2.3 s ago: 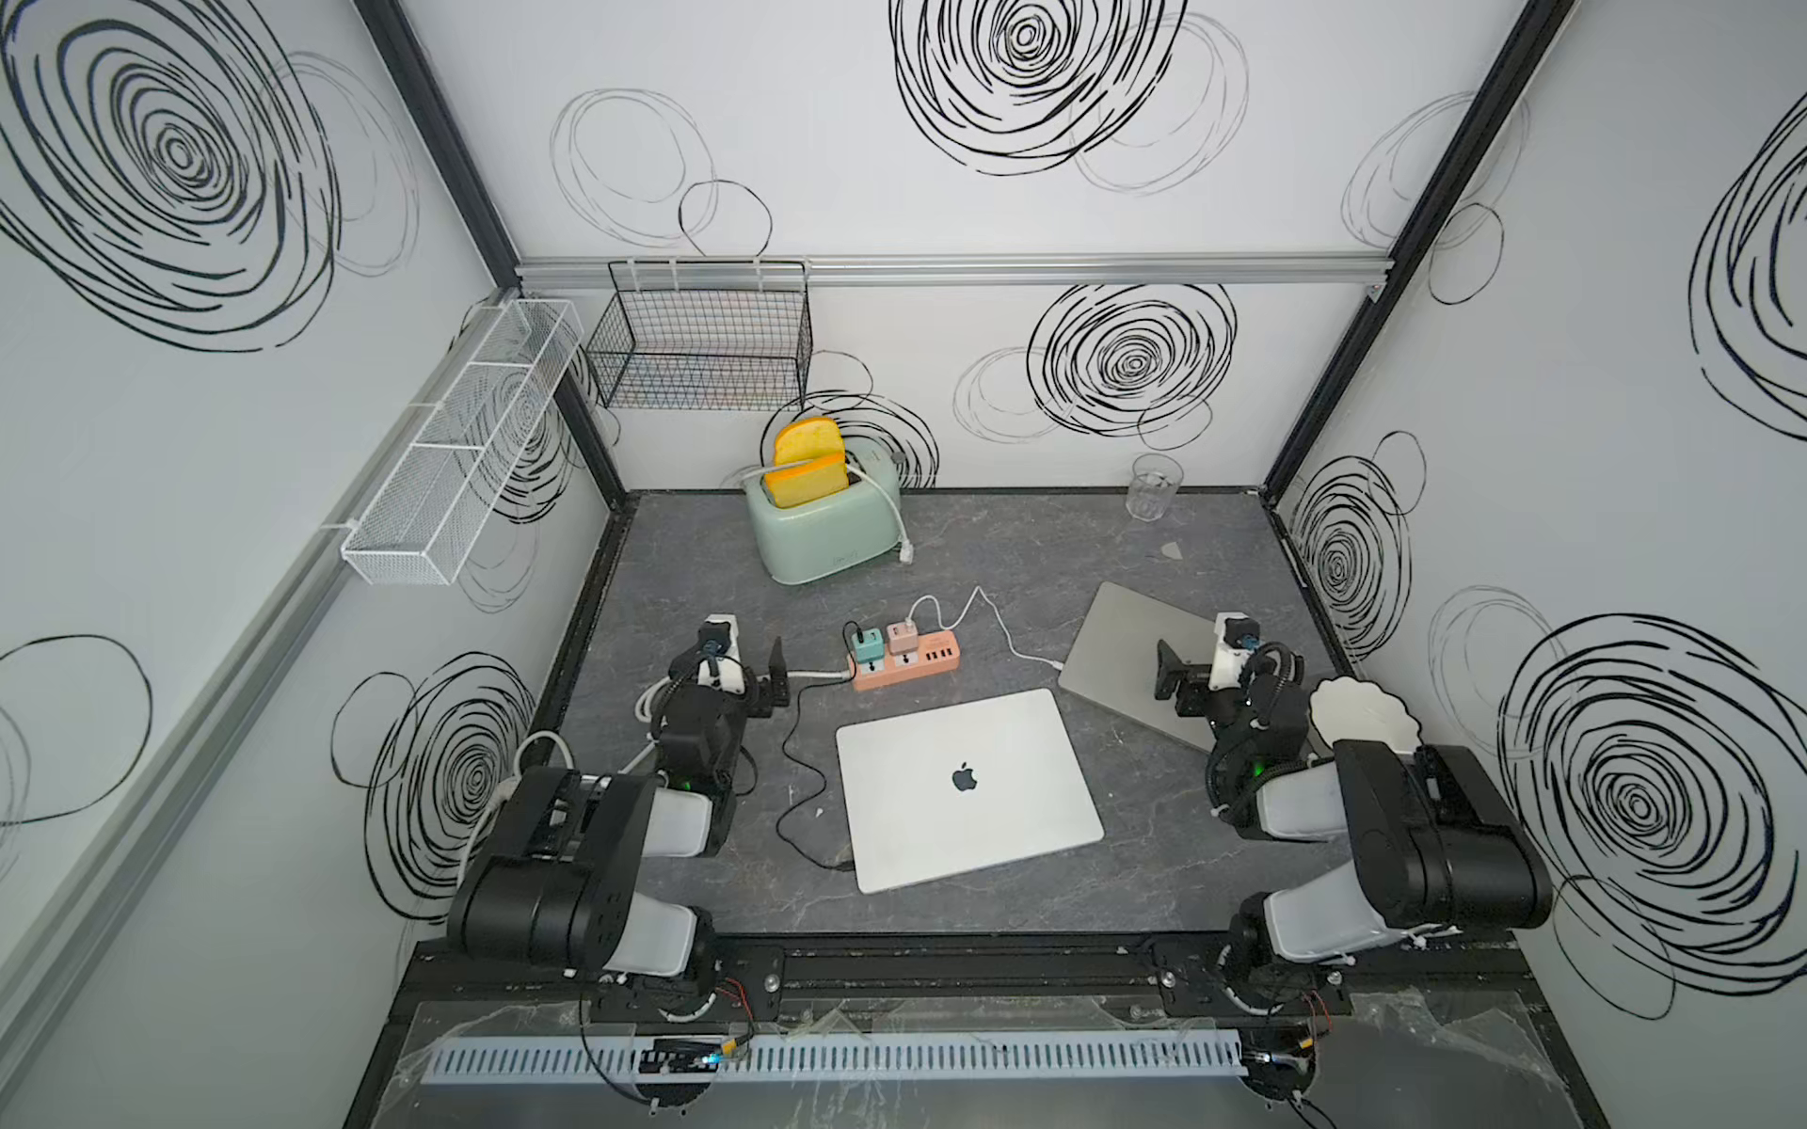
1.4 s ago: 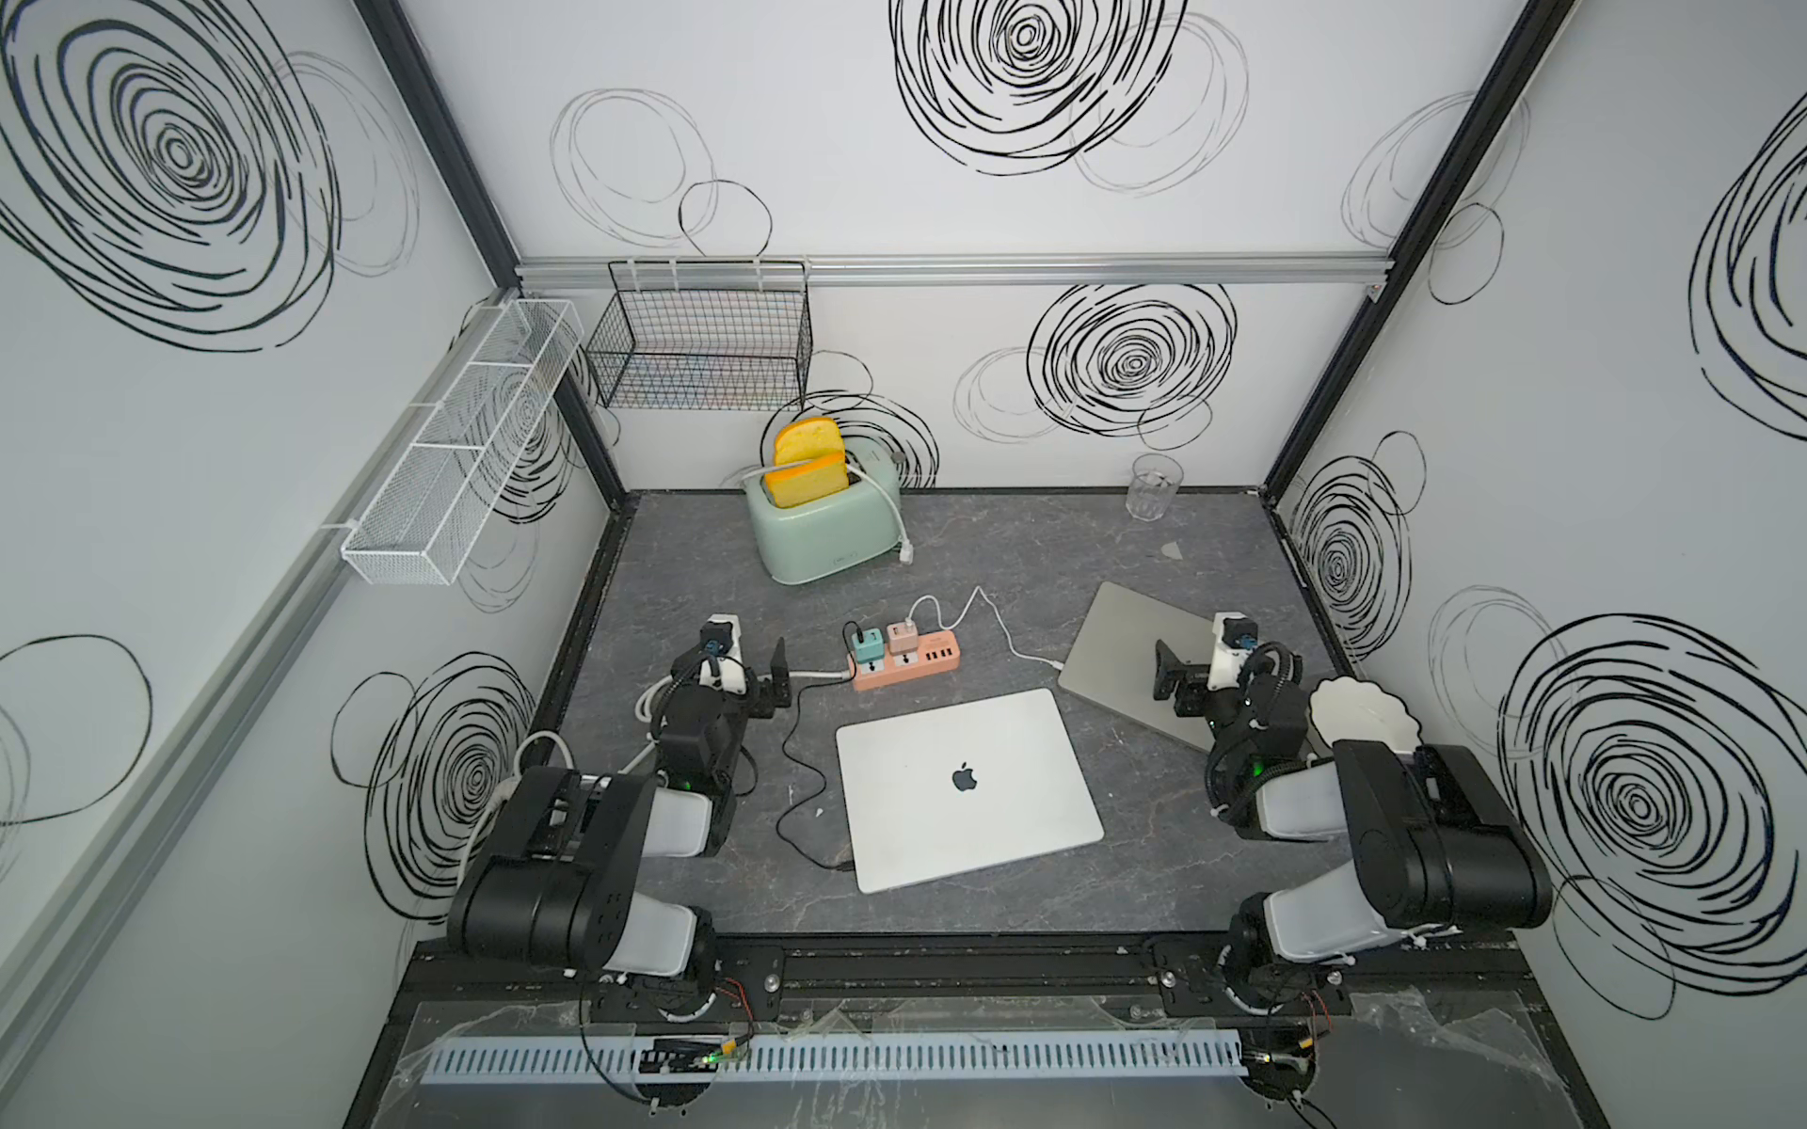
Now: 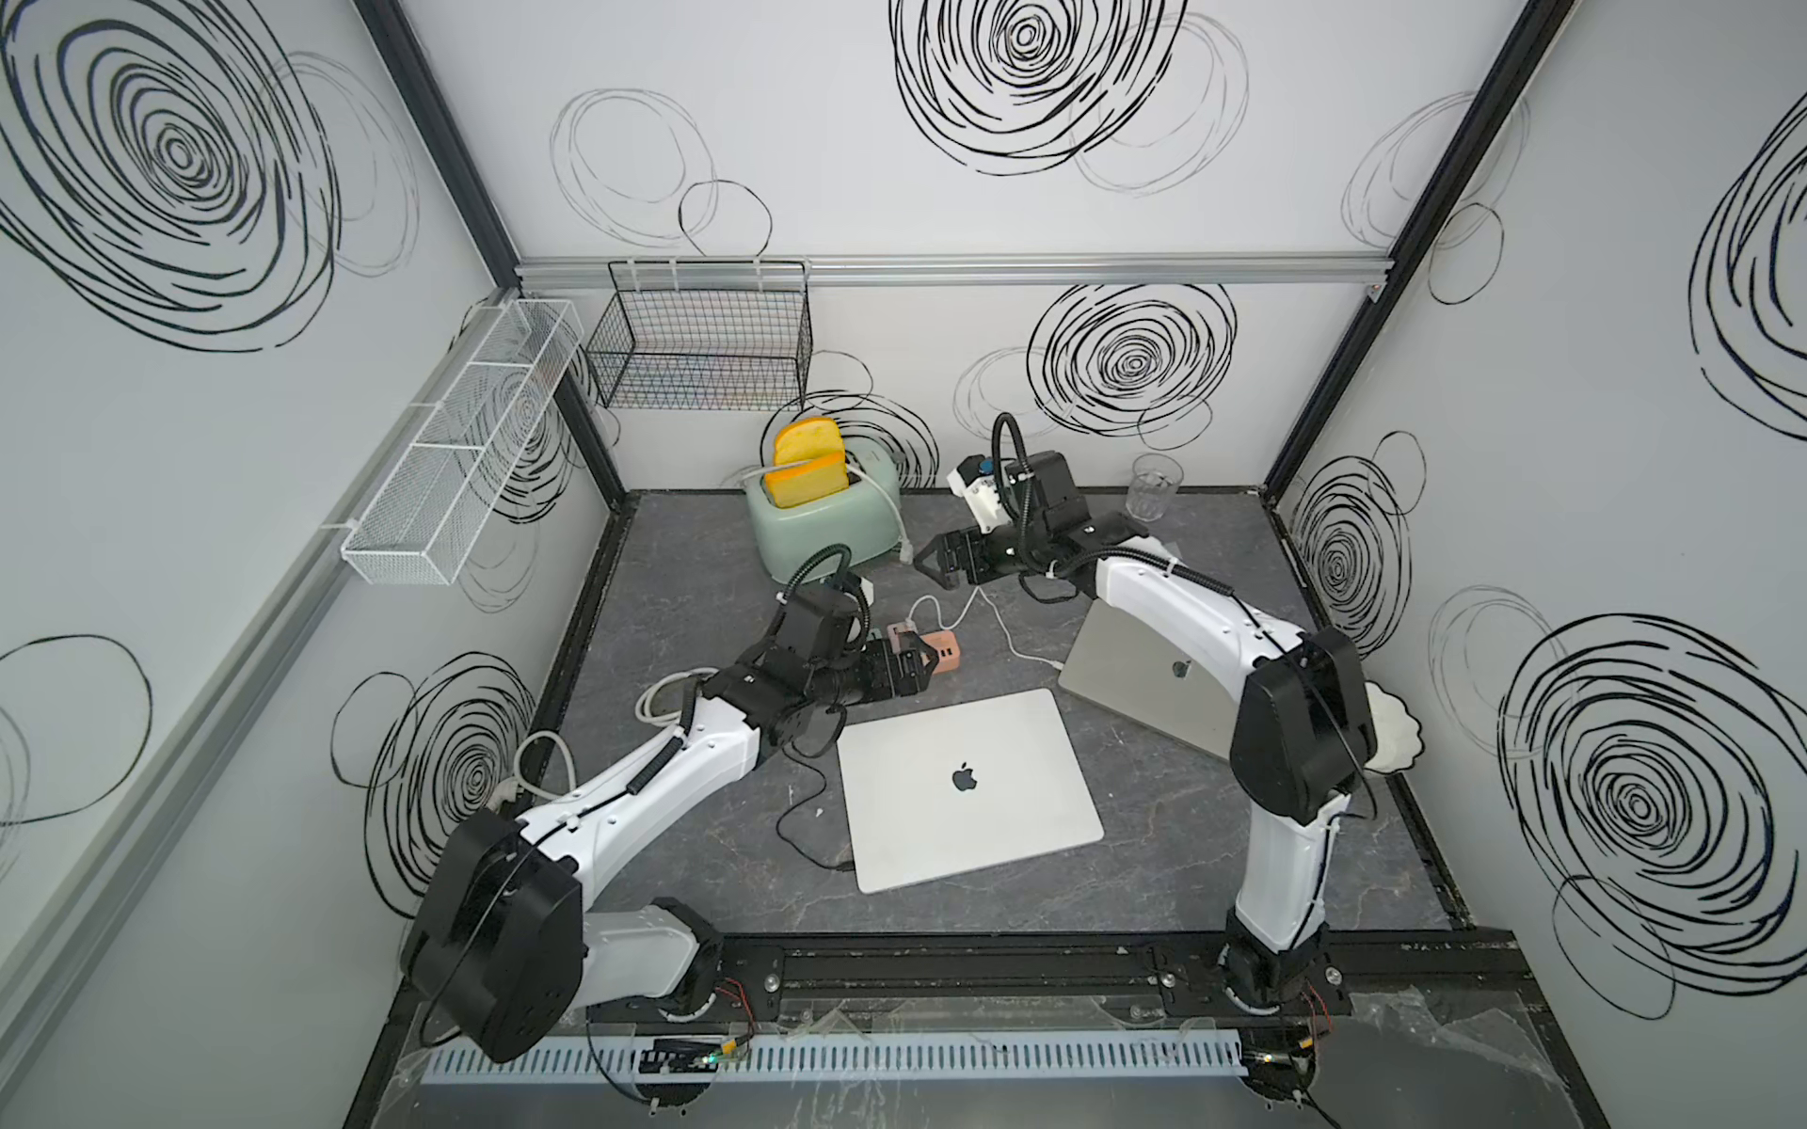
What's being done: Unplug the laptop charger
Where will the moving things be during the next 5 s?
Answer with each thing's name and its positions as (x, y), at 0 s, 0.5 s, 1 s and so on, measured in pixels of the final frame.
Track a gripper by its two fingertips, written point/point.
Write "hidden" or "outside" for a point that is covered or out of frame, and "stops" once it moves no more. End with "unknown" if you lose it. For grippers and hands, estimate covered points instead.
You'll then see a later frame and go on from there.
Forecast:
thin white charging cable: (982, 621) (982, 621) (982, 621) (985, 629) (985, 635) (982, 629) (983, 625) (1000, 630) (1016, 635) stops
robot's left gripper: (877, 669)/(937, 657) (873, 692)/(922, 660) (861, 681)/(904, 644) (854, 658)/(900, 622) (854, 665)/(907, 636) (859, 658)/(912, 631) (861, 655)/(916, 629) (874, 661)/(931, 639) (876, 650)/(936, 630) (930, 699)/(994, 698) (1028, 673)/(1082, 656)
robot's right gripper: (914, 564)/(961, 552) (900, 604)/(922, 598) (911, 609)/(918, 607) (912, 612)/(913, 612) (913, 613)/(914, 613) (915, 605)/(917, 605) (913, 566)/(915, 566) (985, 596)/(987, 597) (982, 610)/(1013, 617) (1050, 601)/(1090, 612) (1073, 670)/(1114, 687)

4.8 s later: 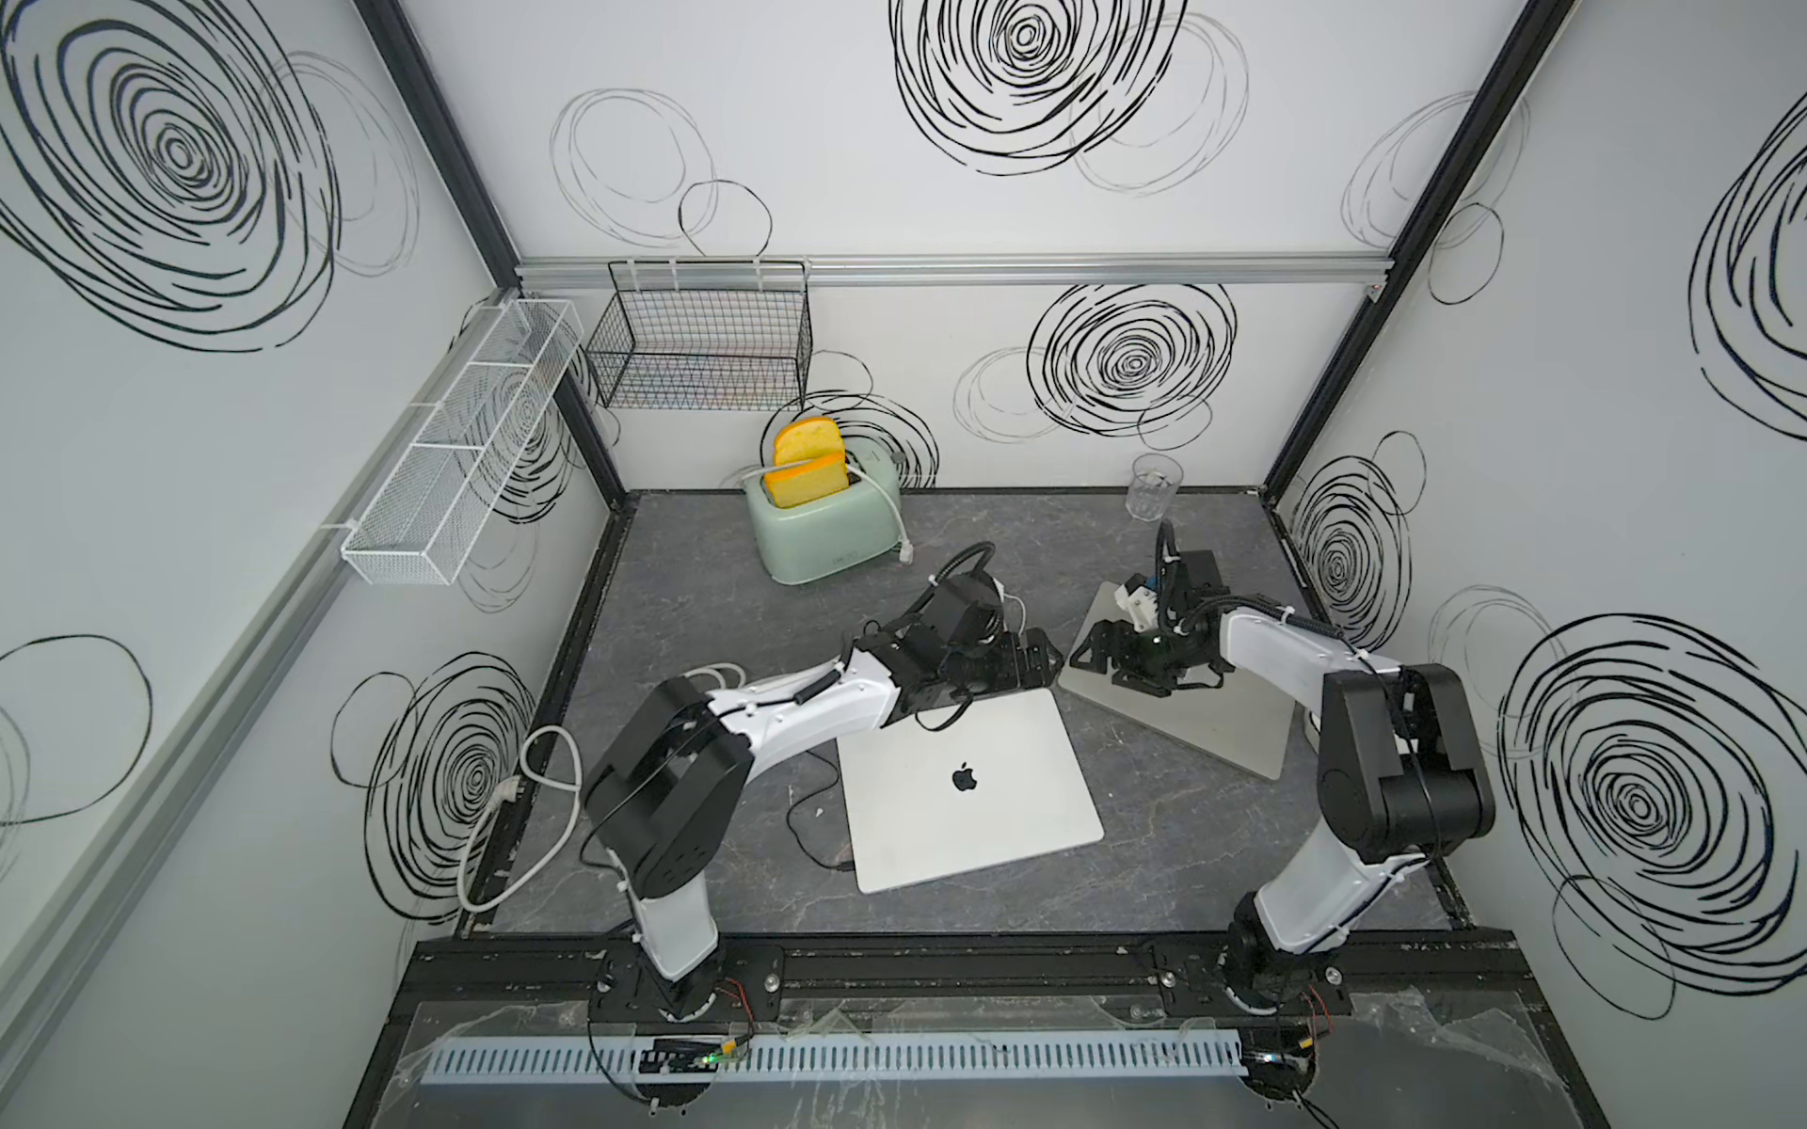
robot's left gripper: (1003, 674)/(1064, 661) (1031, 682)/(1077, 661) (1033, 664)/(1067, 644) (1048, 655)/(1052, 651) (1028, 638)/(1030, 636) (1019, 648)/(1051, 632) (877, 598)/(912, 581) (802, 650)/(833, 626) (800, 658)/(833, 636) (839, 636)/(875, 618) (864, 627)/(903, 613)
robot's right gripper: (1071, 664)/(1112, 680) (1080, 675)/(1120, 692) (1084, 679)/(1124, 698) (1086, 678)/(1125, 697) (1086, 677)/(1125, 696) (1076, 649)/(1119, 663) (972, 600)/(1014, 600) (877, 608)/(916, 603) (886, 623)/(922, 614) stops

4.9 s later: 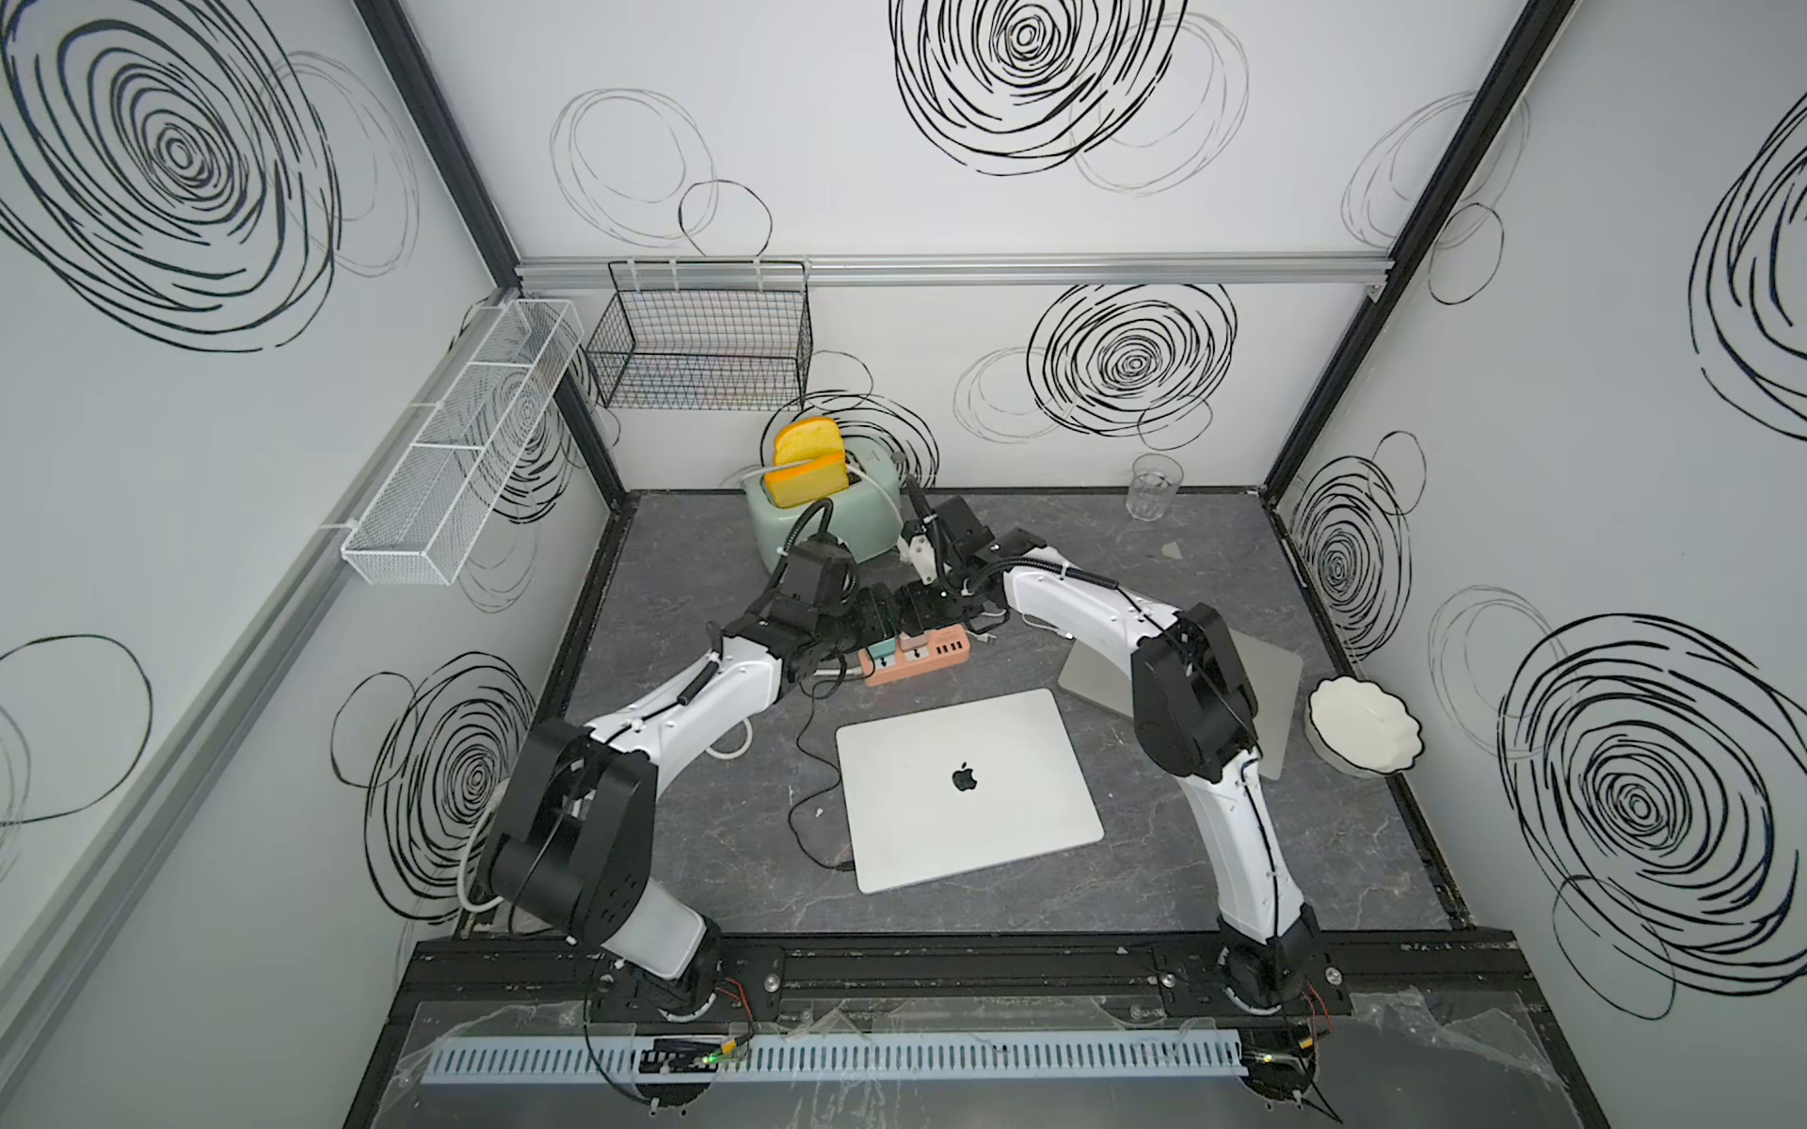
pink charger: (915, 635) hidden hidden hidden hidden hidden hidden hidden hidden hidden (993, 618)
robot's left gripper: (863, 622)/(902, 607) (859, 649)/(898, 639) (862, 645)/(899, 635) (873, 645)/(902, 637) (870, 674)/(897, 667) (867, 677)/(897, 670) (873, 676)/(903, 669) stops
robot's right gripper: (894, 624)/(929, 614) (904, 643)/(938, 633) (912, 638)/(937, 631) (916, 638)/(940, 630) (915, 637)/(940, 630) (915, 640)/(940, 633) (915, 639)/(939, 631) (917, 637)/(941, 630) (919, 637)/(944, 628) (927, 626)/(951, 619) (1001, 616)/(1026, 613)

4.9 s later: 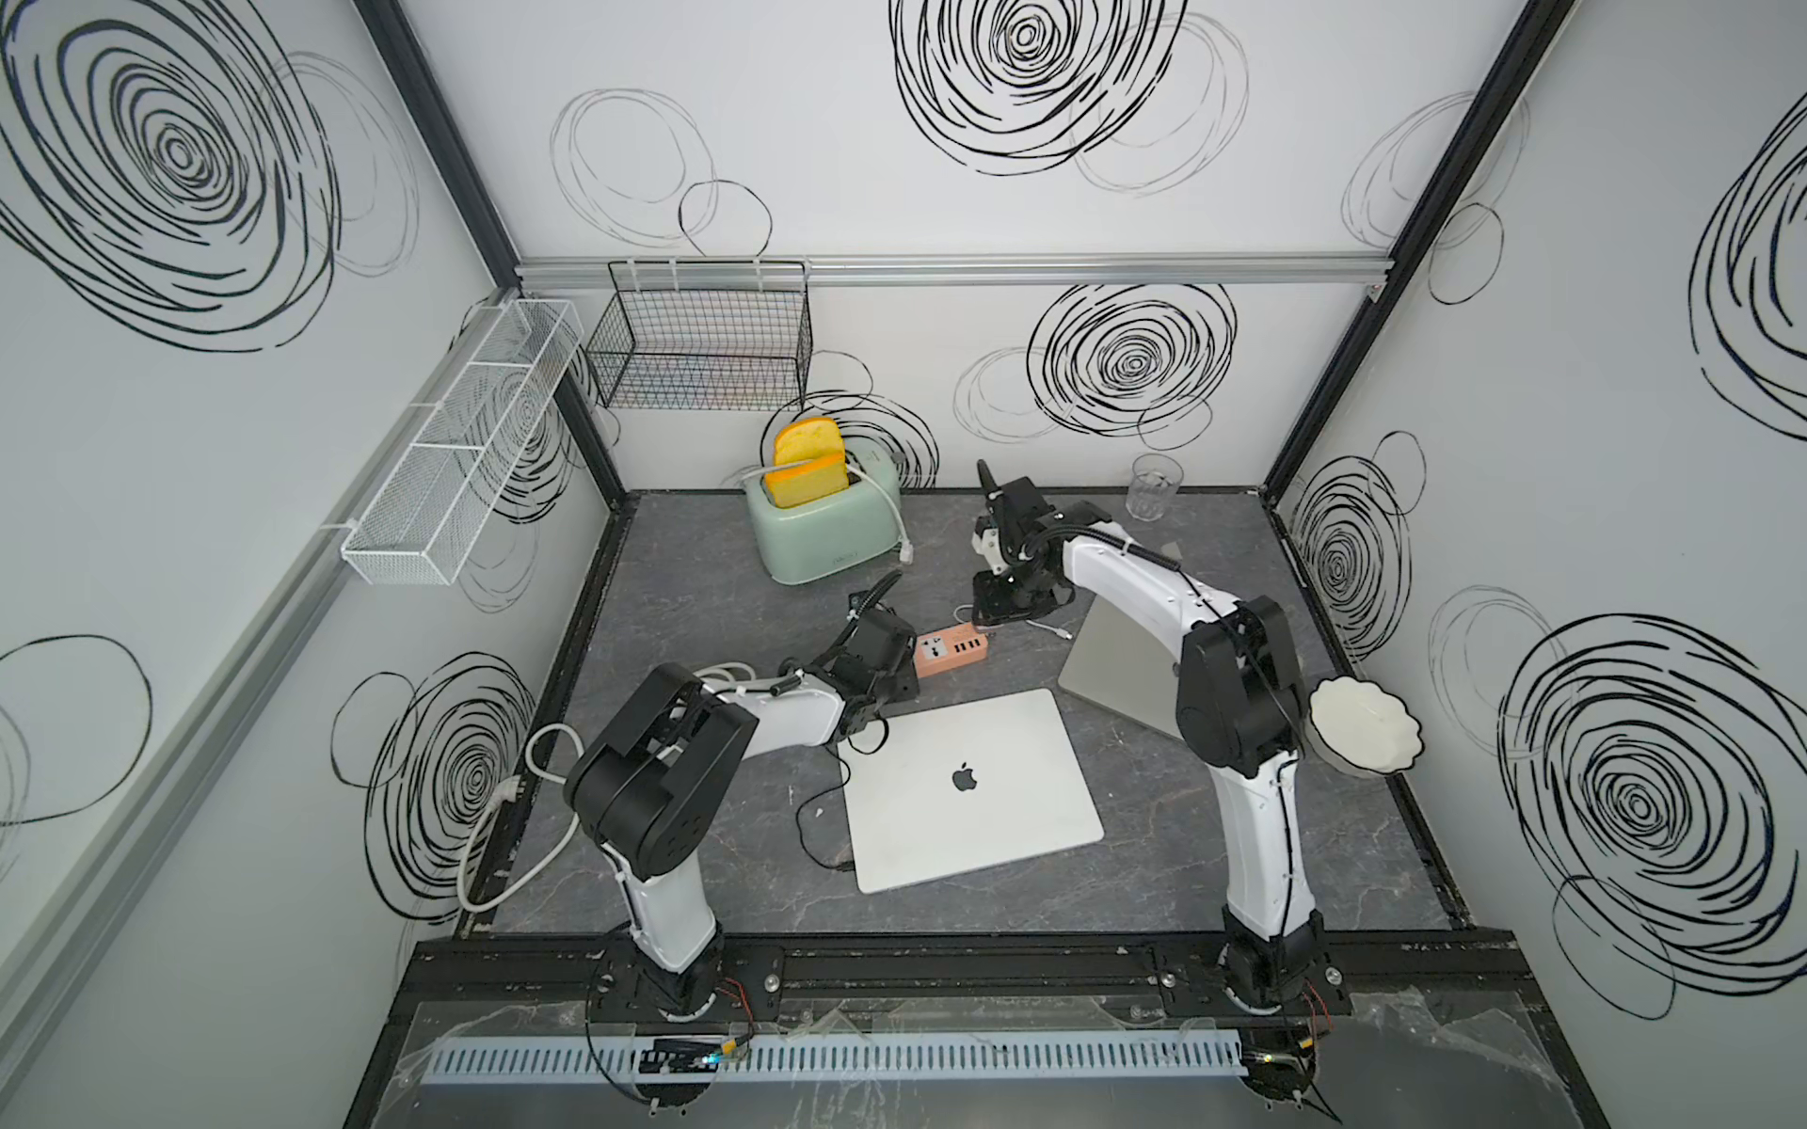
pink charger: (985, 615) (1025, 629) (1022, 632) (1022, 632) hidden (1022, 632) stops
robot's left gripper: (877, 675)/(911, 670) (870, 696)/(920, 694) (871, 691)/(934, 691) (831, 680)/(890, 670) (800, 705)/(856, 690) (783, 820)/(840, 794) (789, 877)/(840, 851) (812, 853)/(841, 838) (818, 845)/(825, 841) (808, 835)/(811, 833) (780, 826)/(783, 824)
robot's right gripper: (977, 620)/(1002, 616) (1020, 638)/(1044, 635) (1009, 640)/(1044, 636) (956, 608)/(999, 596) (925, 656)/(963, 645) (907, 794)/(937, 758) (898, 808)/(929, 771) (912, 808)/(946, 771) (919, 808)/(954, 771) (920, 801)/(956, 767) (918, 790)/(955, 758)

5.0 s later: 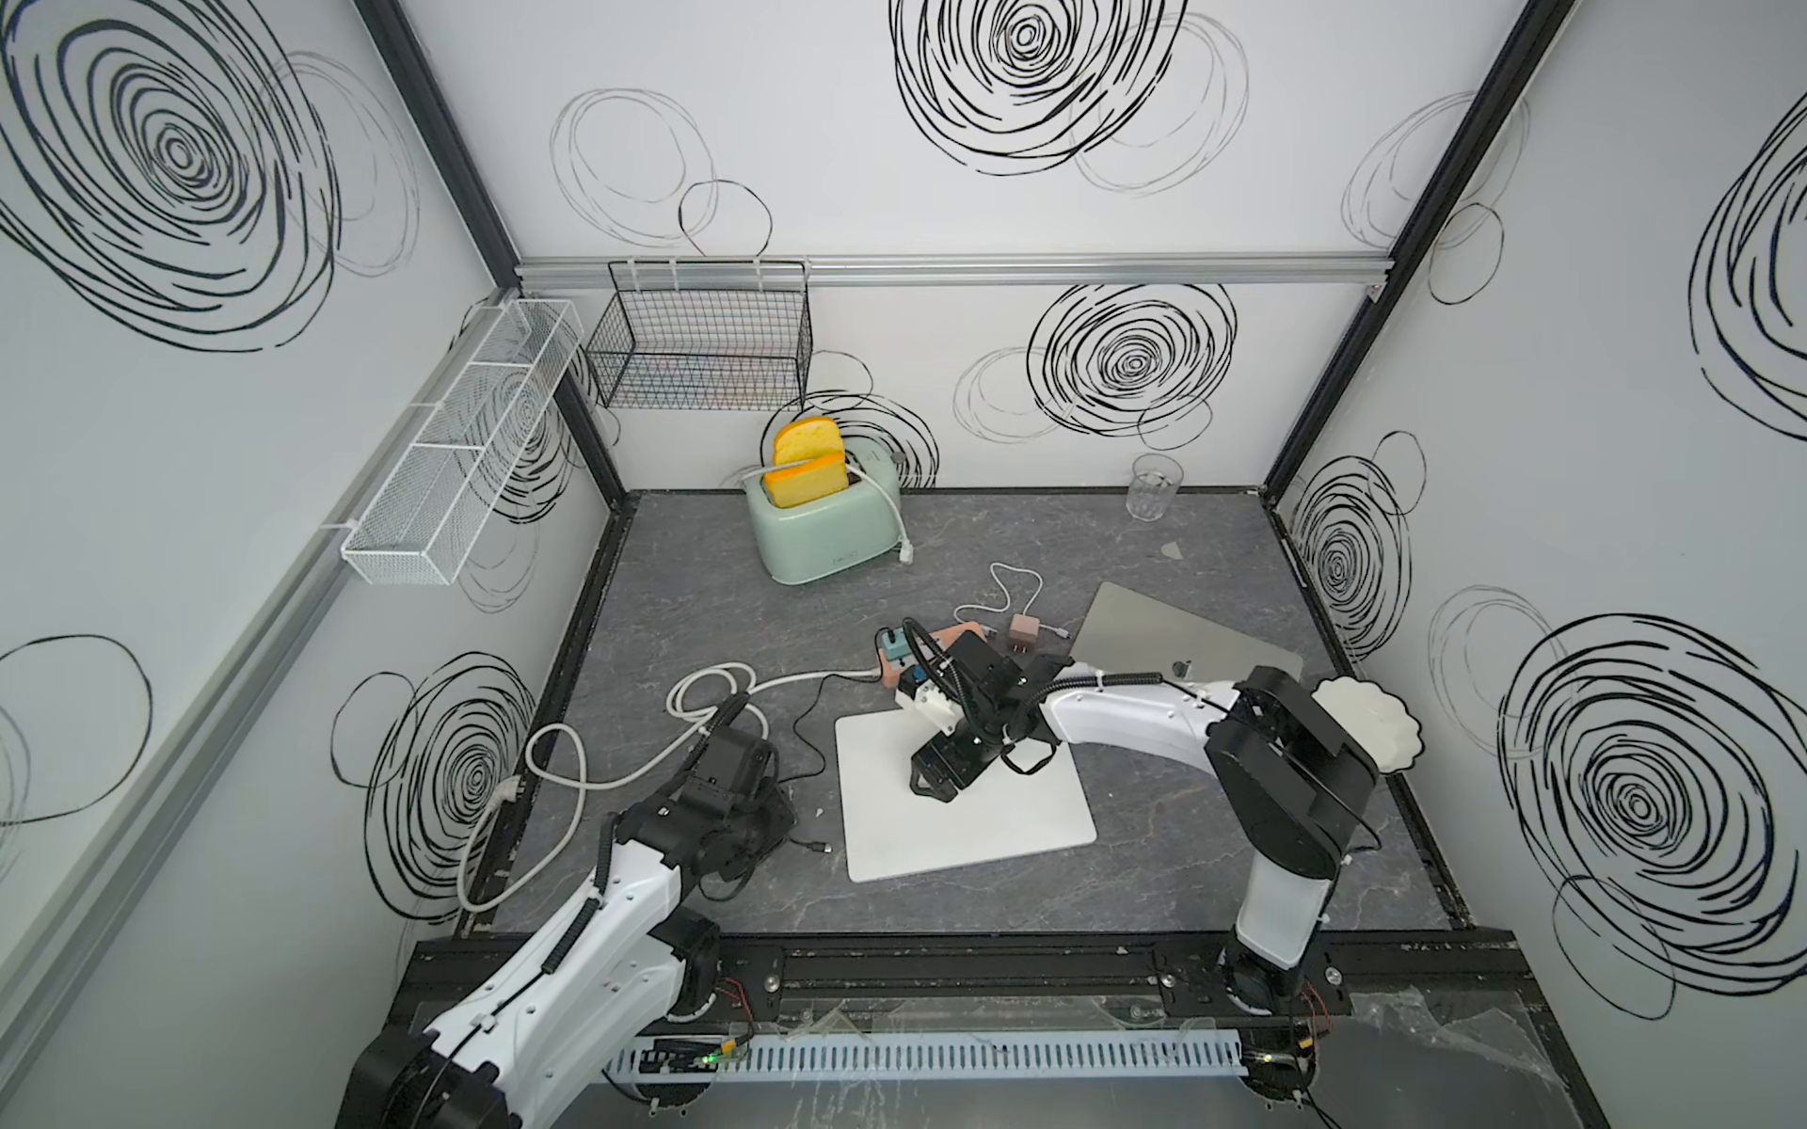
black charging cable: (810, 748) (813, 751) (813, 751) (813, 751) (819, 745) (827, 734) (827, 731) (827, 731) (833, 680) stops
robot's left gripper: (780, 826)/(783, 824) (765, 723)/(830, 689) (846, 649)/(903, 634) (872, 653)/(914, 642) (878, 640)/(893, 636) (882, 625)/(884, 625) (880, 625)/(883, 624) (883, 630)/(885, 630) (877, 581)/(880, 581) (792, 646)/(807, 641) (784, 672)/(818, 657)
robot's right gripper: (918, 790)/(955, 758) (964, 685)/(1008, 673) (928, 613)/(968, 612) (902, 640)/(941, 636) (896, 630)/(934, 629) (900, 631)/(936, 630) (895, 638)/(932, 632) (894, 641)/(931, 631) (894, 641)/(931, 631) (879, 635)/(918, 622) (878, 659)/(914, 647)

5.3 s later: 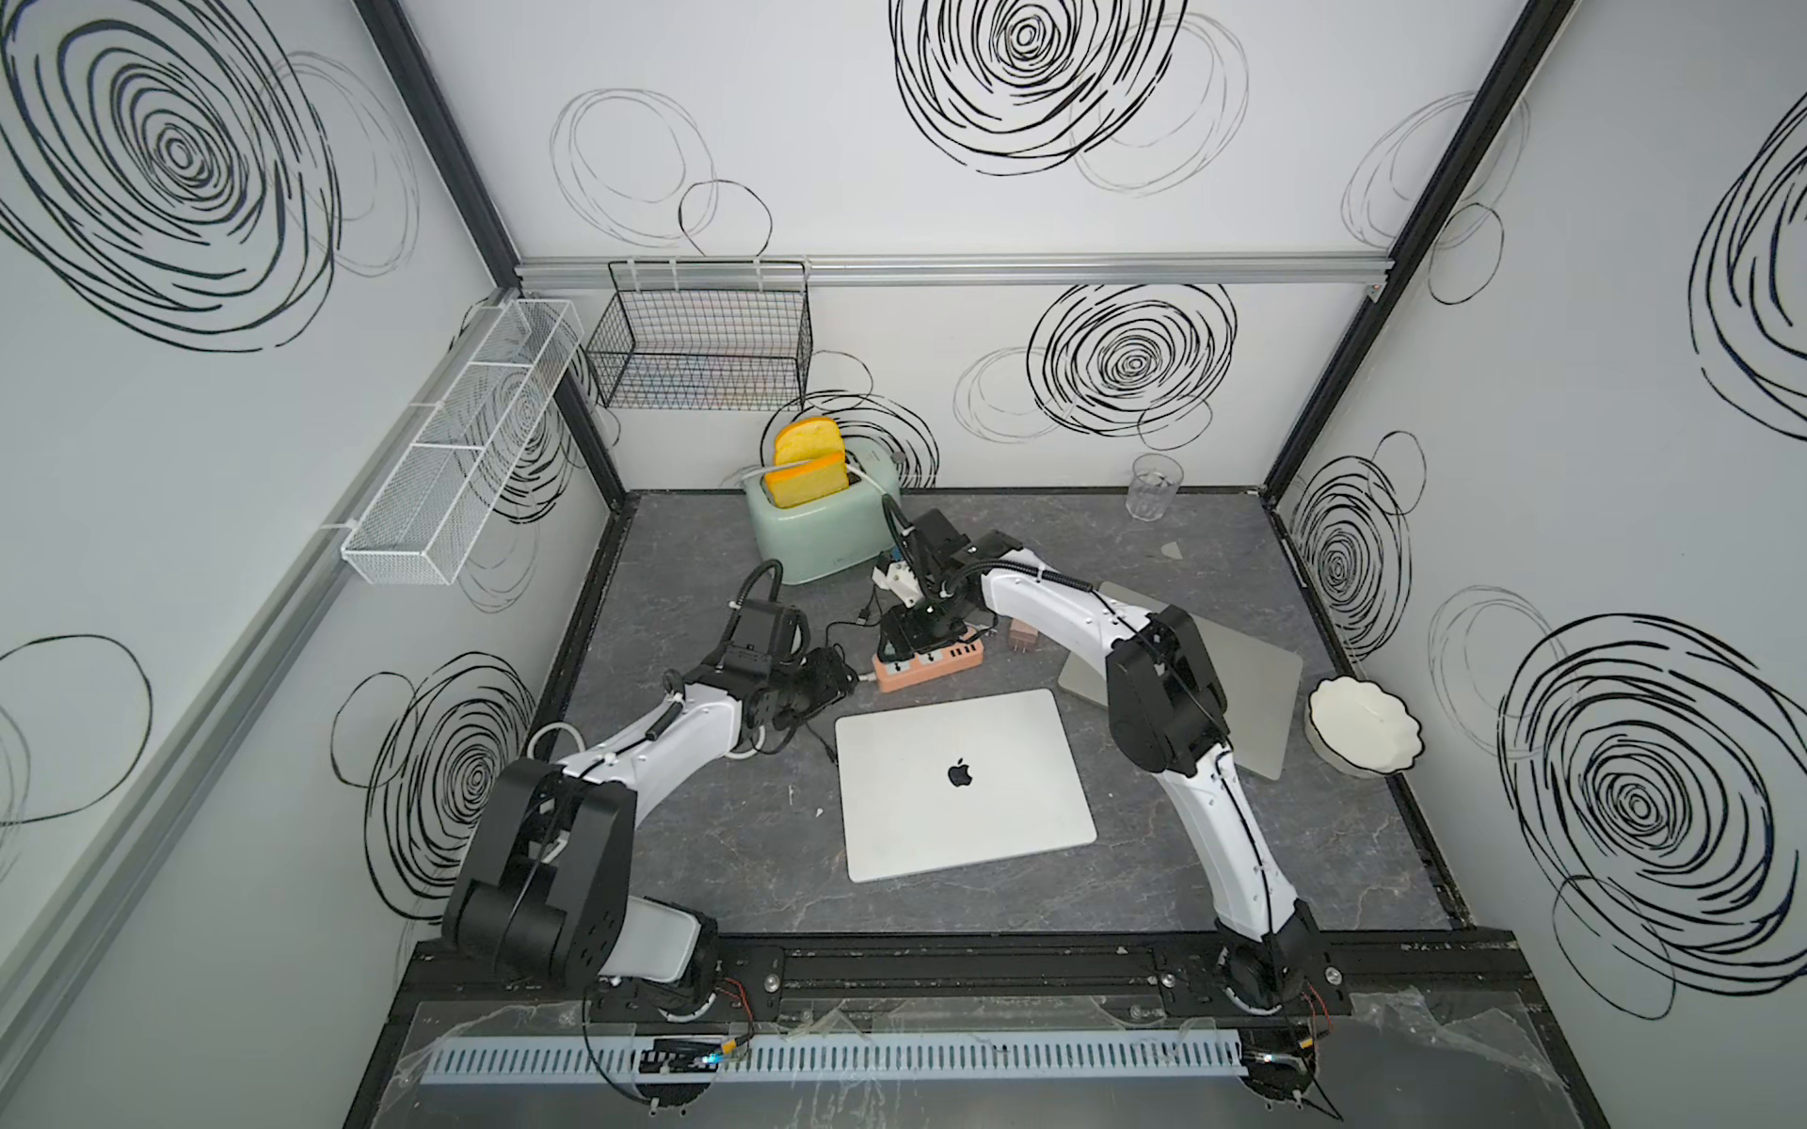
teal charger: (892, 649) (892, 649) hidden hidden hidden hidden hidden hidden hidden hidden (923, 610)
robot's left gripper: (828, 696)/(858, 677) (865, 694)/(892, 676) (864, 694)/(890, 675) (863, 687)/(887, 667) (863, 684)/(886, 664) (868, 682)/(891, 664) stops
robot's right gripper: (882, 657)/(909, 649) (885, 656)/(910, 647) (886, 655)/(910, 646) (885, 656)/(909, 647) (886, 653)/(910, 644) (892, 651)/(915, 641) (895, 649)/(918, 640) (900, 646)/(923, 638) (902, 643)/(926, 636) (904, 640)/(928, 632) (917, 619)/(940, 614)

